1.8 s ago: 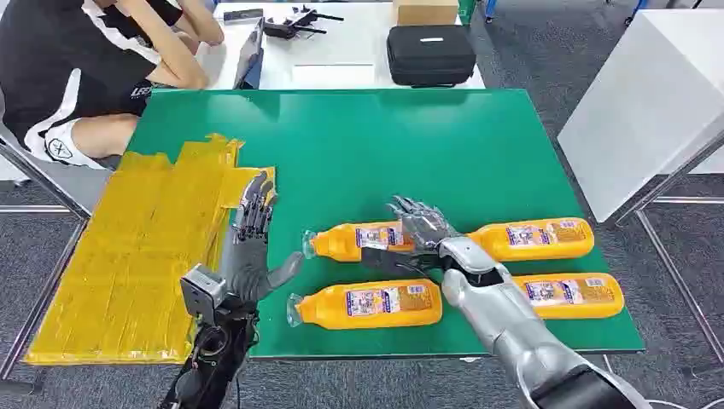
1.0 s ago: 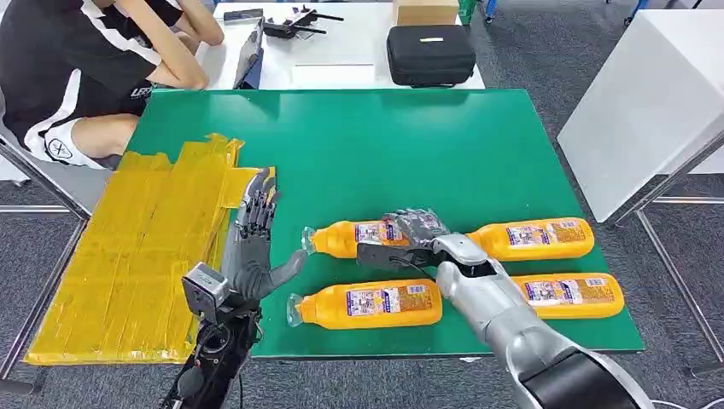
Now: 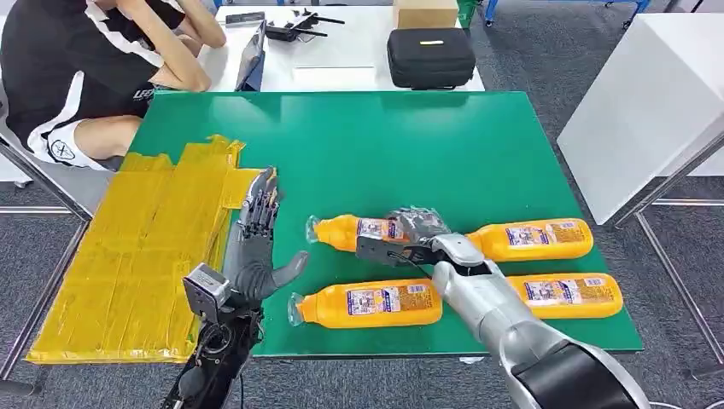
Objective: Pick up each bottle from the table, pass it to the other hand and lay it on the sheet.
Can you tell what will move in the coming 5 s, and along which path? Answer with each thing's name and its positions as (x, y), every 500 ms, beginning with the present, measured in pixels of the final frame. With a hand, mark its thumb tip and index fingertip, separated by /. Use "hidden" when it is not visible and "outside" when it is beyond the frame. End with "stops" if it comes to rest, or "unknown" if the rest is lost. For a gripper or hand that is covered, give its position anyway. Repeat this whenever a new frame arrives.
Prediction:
orange bottle: (378, 236) (397, 205) (416, 174) (434, 142) (379, 169) (328, 196) (299, 220) (301, 221) (301, 222) (299, 222) (281, 211)
left robot hand: (305, 253)/(274, 169) (304, 254)/(270, 170) (303, 255)/(267, 170) (302, 255)/(264, 171) (308, 242)/(276, 161) (314, 231)/(287, 152) (317, 230)/(296, 151) (317, 229)/(302, 165) (317, 228)/(305, 173) (317, 227)/(305, 172) (305, 220)/(286, 167)
right robot hand: (390, 251)/(387, 217) (404, 231)/(411, 195) (417, 210)/(434, 173) (430, 190)/(458, 151) (380, 216)/(405, 171) (336, 242)/(355, 191) (315, 265)/(328, 211) (314, 266)/(327, 212) (315, 267)/(330, 208) (320, 268)/(342, 195) (333, 261)/(364, 181)

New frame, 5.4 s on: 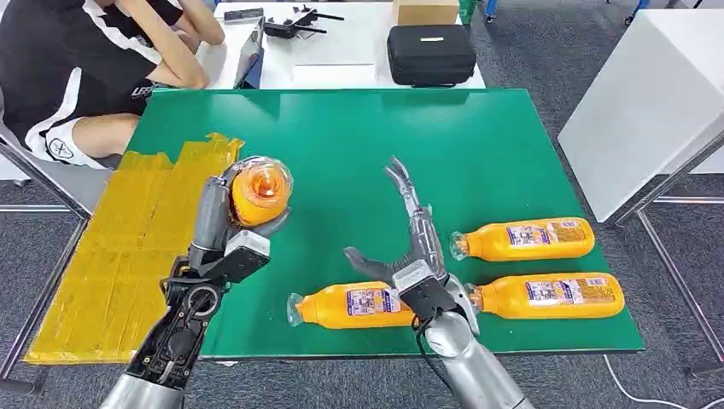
orange bottle: (259, 197) (233, 199) (227, 212) (221, 221) (223, 226) (232, 232) stops
left robot hand: (290, 210)/(262, 162) (271, 217)/(260, 163) (266, 226)/(259, 177) (260, 235)/(257, 187) (261, 240)/(257, 193) (263, 249)/(257, 196) (266, 238)/(249, 188) (269, 228)/(242, 180) (267, 226)/(229, 169) (265, 226)/(214, 157) (268, 230)/(217, 159)
right robot hand: (346, 250)/(387, 168) (345, 251)/(385, 166) (344, 253)/(382, 168) (340, 253)/(377, 167) (336, 254)/(372, 168) (330, 256)/(364, 168) (330, 260)/(364, 172) (330, 264)/(363, 177) (336, 287)/(350, 206) (344, 315)/(334, 242) (358, 339)/(345, 272)

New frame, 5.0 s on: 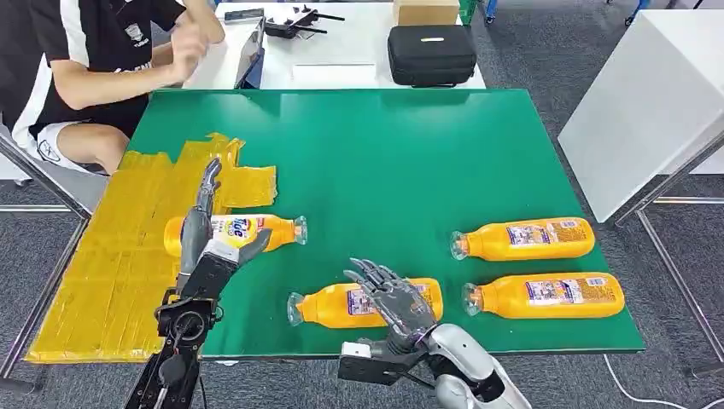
orange bottle: (232, 234) (232, 232) (250, 179) (268, 127) (280, 101) (284, 96) stops
orange bottle: (369, 304) (369, 304) (368, 296) (368, 287) (369, 280) (369, 279) (382, 242) (407, 216) (414, 210) (386, 217) (351, 228)
left robot hand: (268, 230)/(217, 159) (270, 230)/(219, 159) (272, 232)/(221, 162) (273, 234)/(223, 164) (275, 234)/(224, 166) (275, 234)/(224, 166) (285, 244)/(238, 168) (304, 257)/(265, 167) (309, 263)/(274, 169) (314, 260)/(280, 173) (321, 256)/(287, 177)
right robot hand: (358, 339)/(345, 272) (379, 339)/(371, 272) (379, 327)/(374, 266) (380, 315)/(376, 260) (380, 307)/(374, 259) (380, 305)/(374, 259) (395, 278)/(404, 232) (409, 257)/(433, 213) (414, 250)/(441, 208) (389, 256)/(415, 212) (358, 264)/(380, 218)
human hand on the left: (190, 23)/(204, 34) (203, 174)/(206, 198) (165, 149)/(173, 169) (127, 125)/(140, 141) (118, 124)/(132, 139) (117, 126)/(130, 141) (113, 127)/(126, 141) (111, 127)/(123, 141) (113, 128)/(124, 143) (116, 127)/(127, 141) (119, 125)/(131, 138)

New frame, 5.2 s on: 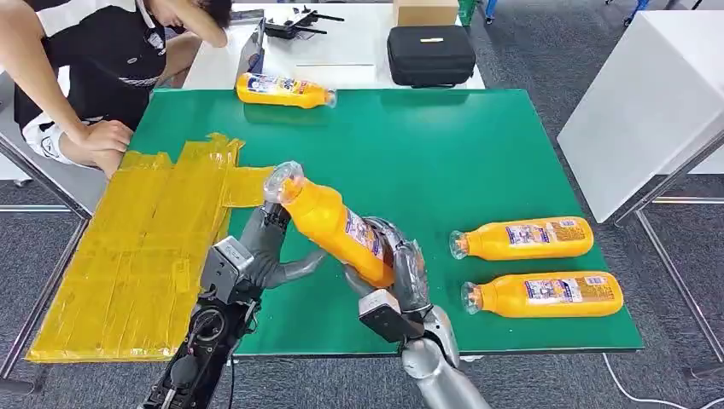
orange bottle: (337, 232) (326, 235) (318, 236) (313, 240) (312, 242) (308, 237) (273, 225) (250, 214) (240, 212) (232, 220) (245, 232)
left robot hand: (324, 254)/(290, 179) (324, 253)/(300, 169) (324, 251)/(303, 165) (319, 249)/(315, 182) (317, 247)/(313, 201) (311, 242)/(305, 199) (294, 228)/(280, 190) (280, 221)/(260, 185) (276, 219)/(256, 184) (276, 235)/(267, 192) (288, 241)/(280, 199)
right robot hand: (345, 268)/(366, 220) (339, 273)/(357, 224) (333, 277)/(349, 225) (328, 279)/(343, 227) (327, 280)/(338, 229) (331, 279)/(365, 202) (363, 254)/(420, 181) (376, 246)/(441, 174) (378, 245)/(443, 174) (376, 245)/(441, 174) (375, 248)/(437, 177)

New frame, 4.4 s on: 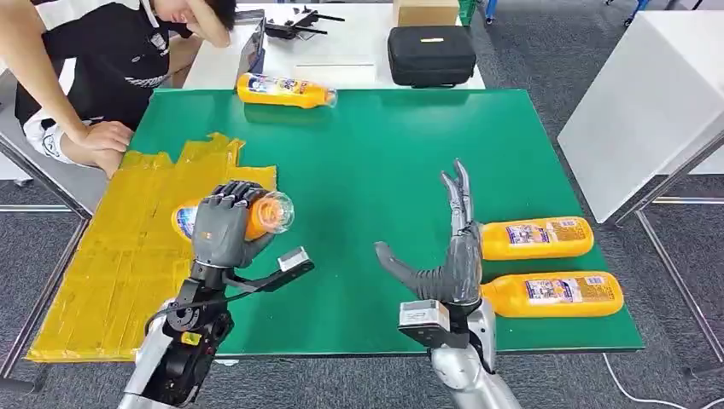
orange bottle: (228, 217) (247, 230) (237, 236) (230, 239) (228, 241) (229, 237) (229, 230) (230, 223) (233, 221) (238, 225) (257, 209)
left robot hand: (273, 234)/(264, 190) (290, 241)/(281, 199) (282, 243)/(276, 202) (276, 246)/(272, 205) (275, 249)/(273, 208) (273, 253)/(274, 209) (271, 257)/(274, 207) (268, 261)/(275, 206) (275, 258)/(278, 198) (285, 241)/(265, 174) (283, 230)/(235, 156)
right robot hand: (377, 244)/(441, 173) (376, 247)/(439, 176) (372, 252)/(431, 180) (369, 255)/(426, 183) (367, 255)/(425, 182) (366, 257)/(422, 184) (364, 259)/(418, 187) (363, 261)/(414, 190) (364, 260)/(415, 189) (370, 258)/(422, 190) (400, 254)/(447, 188)
human hand on the left: (121, 124)/(134, 137) (120, 124)/(132, 137) (117, 126)/(130, 139) (116, 127)/(129, 140) (116, 127)/(129, 140) (117, 126)/(130, 140) (119, 126)/(131, 139) (120, 125)/(132, 139) (123, 120)/(136, 133) (153, 139)/(160, 158) (177, 167)/(179, 192)

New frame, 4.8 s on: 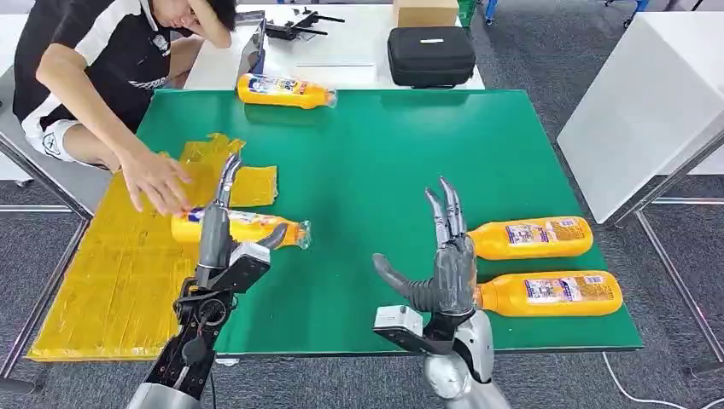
orange bottle: (238, 228) (287, 181) (330, 140) (339, 132) (330, 139) stops
orange bottle: (526, 240) (526, 240) (526, 240) (526, 240) (526, 240) (526, 240) (526, 239) (527, 239) (522, 238) (513, 236) (510, 234)
left robot hand: (284, 227)/(239, 155) (281, 234)/(229, 159) (278, 241)/(220, 163) (278, 243)/(221, 167) (280, 241)/(225, 164) (281, 240)/(227, 161) (284, 237)/(233, 158) (293, 238)/(247, 158) (299, 240)/(255, 160) stops
right robot hand: (376, 256)/(427, 190) (437, 250)/(477, 184) (490, 242)/(521, 178) (504, 237)/(525, 176) (508, 242)/(518, 184) (513, 248)/(516, 191) (529, 256)/(533, 201) (544, 259)/(553, 213) (544, 258)/(552, 216) (538, 256)/(544, 215) (535, 255)/(541, 217)
human hand on the left: (191, 181)/(189, 209) (157, 146)/(163, 167) (127, 119)/(141, 134) (113, 126)/(116, 142) (98, 133)/(85, 154) (95, 134)/(83, 156) (94, 134)/(83, 157) (97, 134)/(86, 156) (105, 130)/(96, 152) (114, 123)/(108, 146) (116, 122)/(111, 144)

